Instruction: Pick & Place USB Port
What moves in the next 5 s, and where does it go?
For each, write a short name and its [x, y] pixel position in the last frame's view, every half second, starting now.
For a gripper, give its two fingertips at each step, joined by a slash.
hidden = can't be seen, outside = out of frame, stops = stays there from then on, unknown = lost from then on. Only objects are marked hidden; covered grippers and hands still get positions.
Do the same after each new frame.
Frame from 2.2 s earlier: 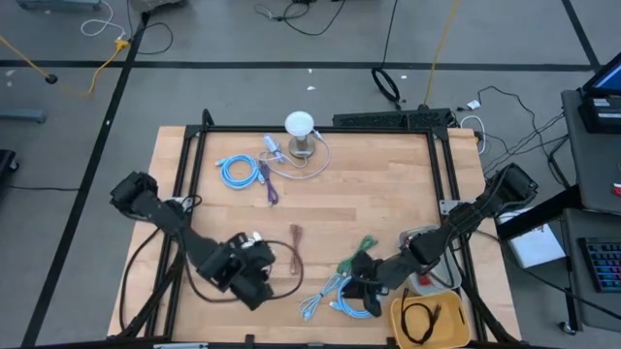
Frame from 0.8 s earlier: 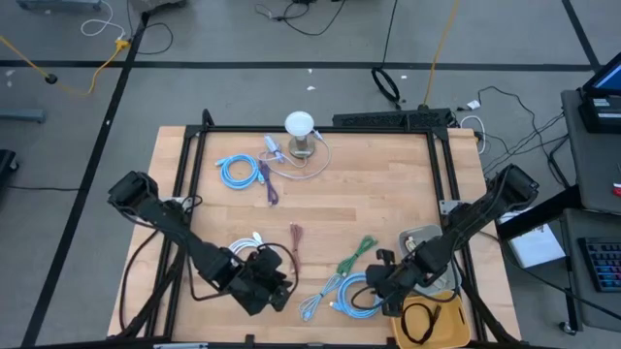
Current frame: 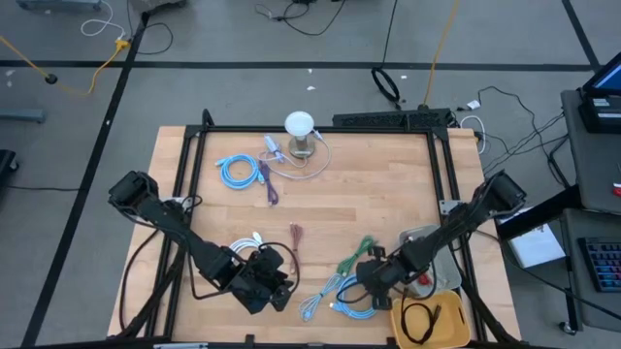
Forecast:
light blue coiled cable: [357, 296] [356, 288] [356, 289] [364, 282] [387, 289] [415, 308] [421, 315] [422, 320] stops
robot's left gripper: [288, 277]/[293, 284] [287, 278]/[292, 285] [288, 277]/[293, 284] [288, 275]/[294, 282] [286, 278]/[292, 285] [287, 277]/[293, 284] [287, 277]/[292, 284] [288, 276]/[293, 283] [288, 277]/[293, 283] [270, 259]/[275, 267] [251, 256]/[256, 264]
robot's right gripper: [366, 290]/[366, 281] [362, 281]/[364, 266] [366, 273]/[367, 272] [363, 261]/[363, 261] [408, 275]/[408, 274] [430, 288]/[431, 288] [436, 299]/[437, 299] [432, 305]/[435, 300] [426, 299]/[431, 291] [392, 269]/[395, 261] [371, 230]/[375, 221]

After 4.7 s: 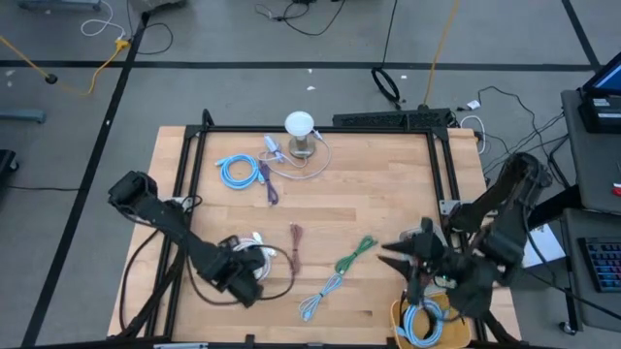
purple bundled cable: [269, 183] [269, 183] [269, 183] [269, 183] [269, 183] [269, 184] [270, 184] [278, 191] [308, 206] [343, 215] [364, 215]
robot's left gripper: [247, 262]/[251, 271] [265, 245]/[271, 252] [273, 214]/[280, 219] [264, 186]/[272, 189] [266, 195]/[273, 197] [266, 191]/[274, 193] [264, 192]/[278, 195] [276, 194]/[277, 194] [303, 218]/[304, 218] [352, 237]/[352, 237] [379, 231]/[379, 231]
robot's right gripper: [379, 257]/[382, 249] [360, 218]/[364, 210] [343, 217]/[347, 210] [344, 213]/[348, 206] [343, 212]/[347, 205] [341, 213]/[345, 206] [340, 215]/[344, 208] [339, 220]/[342, 212] [341, 226]/[344, 218] [352, 236]/[355, 228] [373, 254]/[375, 246]

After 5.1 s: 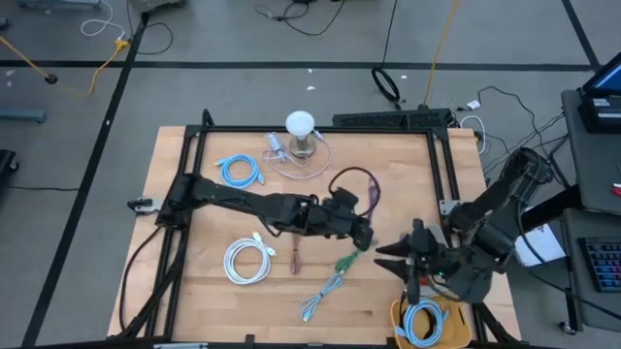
purple bundled cable: [369, 215] [344, 213] [343, 216] [340, 214] [331, 215] [342, 228] [348, 228] [351, 231] [382, 245] [414, 257] [418, 260]
robot's left gripper: [368, 221]/[369, 222] [344, 225]/[344, 226] [341, 229]/[342, 230] [343, 236]/[343, 237] [329, 223]/[329, 224] [338, 245]/[339, 246] [350, 241]/[351, 243] [350, 245]/[352, 248] [279, 206]/[289, 217] [276, 202]/[283, 212] [276, 202]/[282, 210]
robot's right gripper: [374, 259]/[375, 250] [372, 239]/[374, 231] [343, 233]/[341, 227] [343, 232]/[342, 225] [349, 237]/[347, 230] [346, 233]/[344, 226] [345, 234]/[343, 227] [342, 233]/[342, 232] [366, 244]/[367, 244] [414, 251]/[415, 251] [428, 253]/[432, 251]

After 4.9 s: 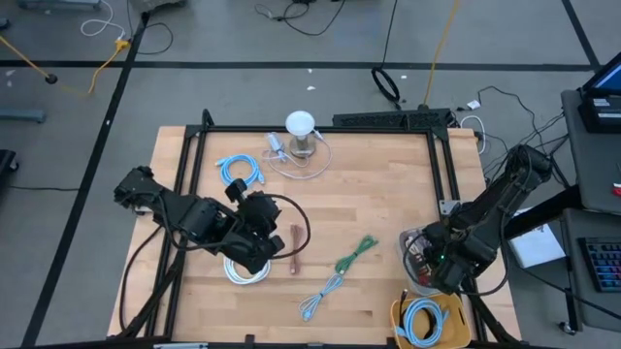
robot's left gripper: [276, 202]/[282, 210] [276, 203]/[281, 211] [279, 203]/[285, 211] [279, 208]/[285, 215] [269, 214]/[275, 222] [264, 225]/[270, 232] [264, 225]/[270, 232] [264, 225]/[270, 232] [266, 221]/[272, 228] stops
robot's right gripper: [429, 253]/[430, 252] [424, 254]/[431, 251] [380, 246]/[381, 239] [352, 254]/[352, 245] [359, 251]/[356, 243] [361, 256]/[358, 246] [360, 261]/[356, 253] [356, 252]/[356, 251] [388, 228]/[388, 228] [427, 246]/[427, 246] [441, 253]/[441, 253]

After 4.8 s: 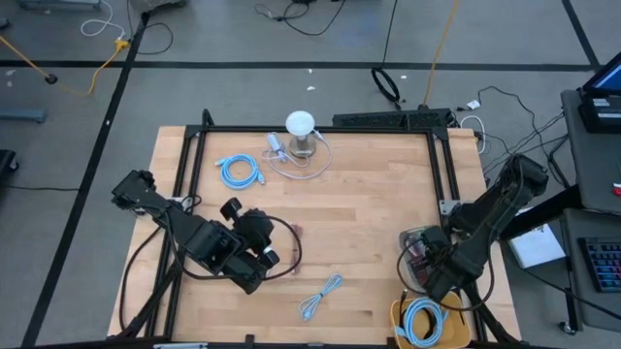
white coiled cable: [248, 260] [248, 260] [248, 260] [248, 260] [248, 260] [248, 260] [248, 260] [248, 259] [245, 255] [247, 251] [263, 240]
robot's left gripper: [267, 219]/[272, 226] [267, 220]/[272, 227] [271, 221]/[276, 228] [277, 222]/[282, 229] [279, 232]/[284, 238] [223, 251]/[234, 258] [221, 255]/[237, 262] [221, 252]/[232, 256] [219, 251]/[230, 255] [227, 248]/[229, 248] [245, 234]/[246, 235]
robot's right gripper: [436, 251]/[436, 251] [442, 256]/[444, 255] [436, 256]/[443, 253] [392, 235]/[396, 232] [373, 204]/[378, 199] [361, 199]/[367, 192] [360, 201]/[366, 193] [360, 204]/[365, 196] [360, 205]/[365, 197] [360, 211]/[365, 203] [359, 216]/[363, 209]

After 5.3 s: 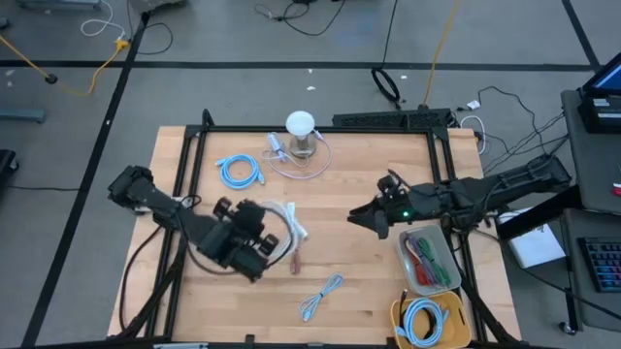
white coiled cable: [277, 231] [301, 216] [310, 217] [319, 218] [325, 219] [331, 225] [352, 241] [380, 267] [422, 306] [460, 342] [470, 347]
robot's left gripper: [258, 212]/[260, 214] [288, 198]/[289, 200] [301, 204]/[303, 206] [309, 200]/[311, 202] [317, 201]/[318, 203] [312, 207]/[321, 218] [304, 214]/[310, 221] [314, 222]/[319, 229] [309, 222]/[313, 229] stops
robot's right gripper: [348, 217]/[350, 212] [336, 220]/[335, 220] [335, 216]/[334, 215] [335, 215]/[334, 215] [335, 215]/[334, 215] [339, 225]/[338, 225] [374, 248]/[371, 247] [390, 264]/[389, 263] [451, 317]/[449, 315] outside outside

